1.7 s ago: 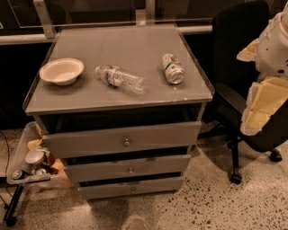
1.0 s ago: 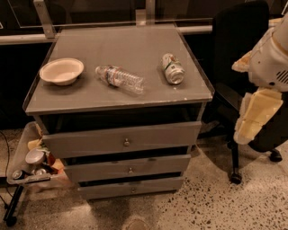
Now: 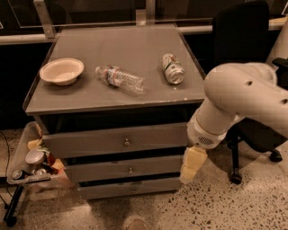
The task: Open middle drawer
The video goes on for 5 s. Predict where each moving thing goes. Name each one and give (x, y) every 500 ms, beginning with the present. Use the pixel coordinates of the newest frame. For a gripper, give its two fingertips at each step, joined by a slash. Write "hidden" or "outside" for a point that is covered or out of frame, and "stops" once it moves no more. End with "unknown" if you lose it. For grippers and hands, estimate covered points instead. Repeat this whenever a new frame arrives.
robot gripper with yellow fingers: (185, 181)/(190, 126) (184, 182)/(190, 128) (175, 189)/(183, 139) (165, 196)/(174, 150) (161, 195)/(171, 152) (158, 200)/(169, 158) (157, 197)/(167, 158) (157, 192)/(167, 155) (158, 189)/(167, 153) (156, 187)/(166, 153) (155, 186)/(165, 153)

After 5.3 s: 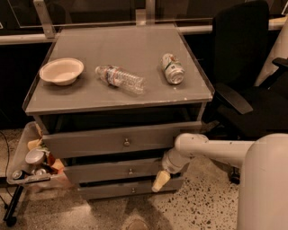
gray wooden drawer with knob: (128, 166) (128, 171) (128, 175) (129, 179) (129, 182) (129, 186) stops
robot gripper with yellow fingers: (155, 190)/(164, 156) (157, 197)/(166, 162) (160, 207)/(169, 170) (164, 214)/(172, 177) (168, 221)/(174, 184) (172, 228)/(177, 190) (173, 228)/(177, 191) (173, 227)/(177, 193) (172, 220)/(176, 200) (173, 216)/(176, 204) (174, 212)/(176, 208)

